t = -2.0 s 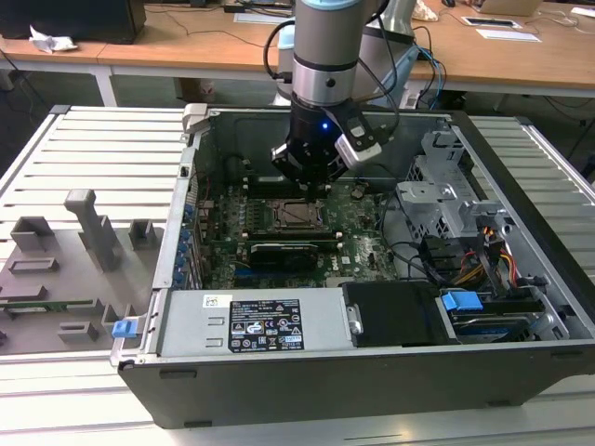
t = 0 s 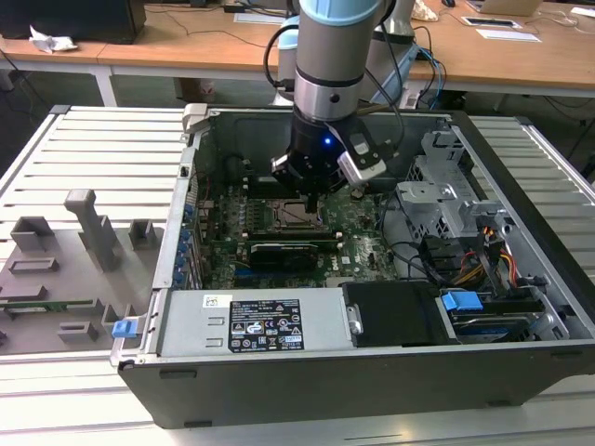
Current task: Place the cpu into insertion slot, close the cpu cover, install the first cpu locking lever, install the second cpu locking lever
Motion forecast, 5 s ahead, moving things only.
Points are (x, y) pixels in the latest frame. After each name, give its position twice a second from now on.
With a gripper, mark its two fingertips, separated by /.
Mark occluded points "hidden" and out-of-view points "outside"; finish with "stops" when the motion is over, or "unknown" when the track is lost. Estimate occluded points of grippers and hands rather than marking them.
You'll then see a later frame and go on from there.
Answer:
gripper: (311, 210)/(311, 210) (311, 212)/(311, 212) (312, 213)/(311, 213) (312, 215)/(312, 215) (312, 217)/(311, 217) (310, 215)/(310, 215) (309, 217)/(309, 217) (307, 218)/(307, 218) (306, 218)/(306, 218) (306, 219)/(306, 219) (291, 220)/(291, 220)

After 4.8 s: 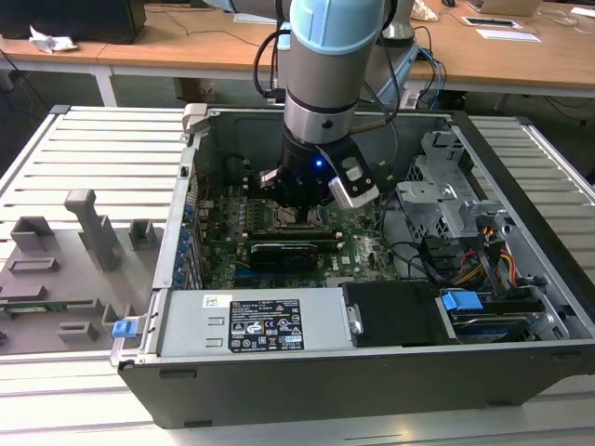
gripper: (304, 220)/(303, 220) (288, 223)/(288, 223) (287, 222)/(286, 222) (284, 223)/(284, 223) stops

